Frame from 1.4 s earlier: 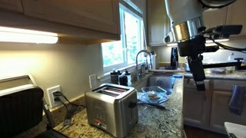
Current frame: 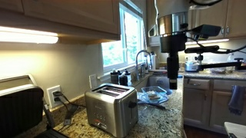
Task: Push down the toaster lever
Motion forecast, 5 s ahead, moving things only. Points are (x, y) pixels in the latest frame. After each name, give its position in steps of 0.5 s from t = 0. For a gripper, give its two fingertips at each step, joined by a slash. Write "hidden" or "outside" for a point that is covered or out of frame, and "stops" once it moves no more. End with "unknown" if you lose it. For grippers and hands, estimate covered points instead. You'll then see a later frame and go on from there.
black toaster lever: (133, 105) (133, 105) (133, 105) (133, 105) (133, 105) (133, 105) (133, 105) (133, 109) (133, 114) stops
gripper: (174, 79)/(174, 88) (151, 80)/(144, 88) (148, 84)/(139, 91) (147, 85)/(138, 93) (142, 91)/(135, 97) (136, 99)/(133, 100) (135, 102)/(133, 103) (135, 110)/(135, 110) (136, 116)/(136, 116) (136, 114)/(135, 114) (136, 99)/(136, 99)

